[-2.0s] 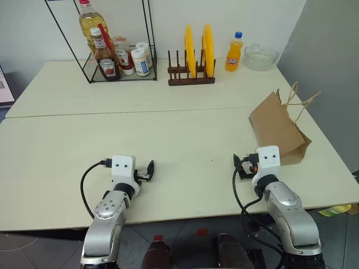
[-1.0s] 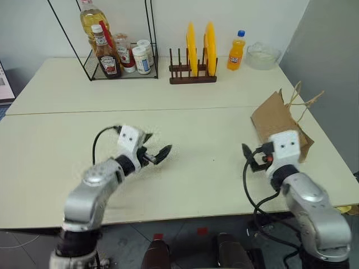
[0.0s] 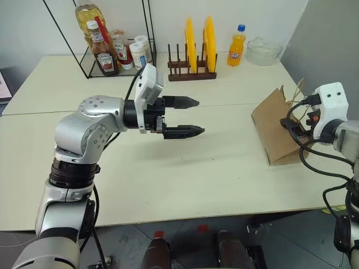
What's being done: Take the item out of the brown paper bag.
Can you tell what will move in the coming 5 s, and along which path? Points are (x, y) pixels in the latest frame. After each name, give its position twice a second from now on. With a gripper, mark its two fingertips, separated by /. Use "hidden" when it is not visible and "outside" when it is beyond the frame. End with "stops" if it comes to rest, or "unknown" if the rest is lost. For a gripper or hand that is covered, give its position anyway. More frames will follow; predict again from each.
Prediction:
brown paper bag: (279, 129) (279, 129) (279, 128) (264, 124) (263, 122) (266, 121) (268, 120) (268, 120) (263, 119) (239, 109) (206, 116)
left gripper: (205, 130)/(200, 103) (205, 131)/(198, 104) (205, 131)/(198, 104) (198, 129)/(190, 103) (194, 128)/(185, 103) (192, 127)/(181, 103) (190, 126)/(178, 103) (195, 132)/(185, 107) (194, 133)/(184, 108) (188, 130)/(176, 105) (173, 135)/(158, 112)
right gripper: (280, 120)/(306, 108) (282, 115)/(298, 109) (287, 115)/(290, 113) (261, 110)/(264, 108) (258, 107)/(265, 99) (264, 110)/(277, 96) (274, 118)/(291, 99) (272, 122)/(286, 108) (273, 116)/(276, 114) (250, 106)/(252, 104) (217, 111)/(219, 106)

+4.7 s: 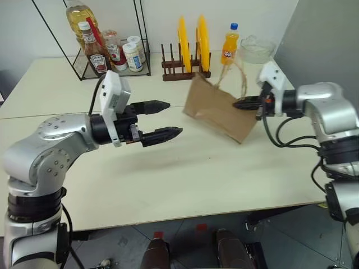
brown paper bag: (220, 108) (196, 121) (177, 131) (182, 129) (187, 126) (185, 137) (184, 151) (183, 162) stops
left gripper: (183, 129)/(171, 105) (166, 138)/(149, 116) (153, 145)/(131, 125) (151, 113)/(130, 94) (150, 81)/(129, 63) (156, 111)/(144, 89) (158, 150)/(158, 122) (160, 185)/(170, 154) (164, 204)/(176, 174) (167, 192)/(175, 162) (169, 193)/(175, 162)
right gripper: (233, 105)/(235, 103) (207, 115)/(209, 108) (186, 126)/(185, 113) (198, 137)/(206, 121) (209, 149)/(226, 129) (214, 156)/(231, 136) (219, 163)/(234, 141) (223, 170)/(236, 146) (227, 177)/(238, 152) (230, 178)/(241, 154) (230, 180)/(240, 155)

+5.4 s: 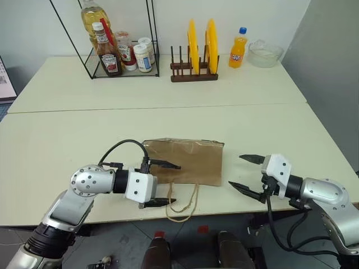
brown paper bag: (184, 162) (183, 161) (182, 157) (181, 152) (181, 151) (181, 149) (187, 144) (188, 137) (190, 134) (189, 135) (186, 137)
left gripper: (177, 200)/(181, 168) (180, 183)/(183, 171) (181, 161)/(181, 159) (178, 149)/(177, 147) (179, 149)/(178, 147) (180, 145)/(179, 143) (183, 112)/(181, 110) (186, 81)/(184, 78) (186, 74)/(184, 71) (187, 75)/(185, 72) (186, 80)/(184, 77)
right gripper: (228, 182)/(239, 156) (225, 183)/(231, 187) (215, 180)/(218, 208) (197, 178)/(202, 200) (191, 180)/(193, 192) (186, 182)/(186, 185) (191, 185)/(192, 187) (194, 187)/(194, 189) (198, 183)/(199, 190) (199, 165)/(203, 168) (190, 141)/(195, 129)

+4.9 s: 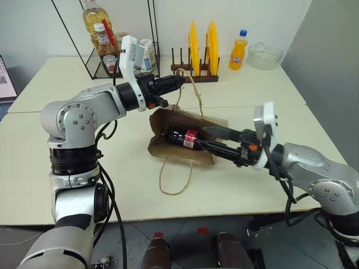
brown paper bag: (186, 137) (186, 136) (188, 132) (190, 134) (191, 134) (196, 128) (199, 124) (199, 124) (199, 124) (199, 125) (199, 121)
cola bottle with red label: (188, 138) (188, 138) (190, 136) (190, 138) (190, 140) (195, 133) (202, 128) (224, 128) (246, 129) (267, 130) (265, 130)
left gripper: (185, 80)/(183, 77) (188, 79)/(187, 76) (188, 79)/(187, 76) (190, 77)/(188, 75) (191, 76)/(190, 73) (185, 75)/(183, 72) (179, 76)/(177, 73) (178, 77)/(176, 74) (177, 77)/(176, 74) (177, 78)/(176, 75) (179, 77)/(168, 72)
right gripper: (196, 141)/(203, 128) (146, 137)/(149, 135) (167, 136)/(173, 127) (177, 149)/(181, 128) (183, 149)/(187, 132) (186, 142)/(190, 125) (190, 141)/(205, 113) (211, 140)/(226, 113) (233, 138)/(247, 117) (255, 136)/(268, 121) (247, 137)/(269, 125)

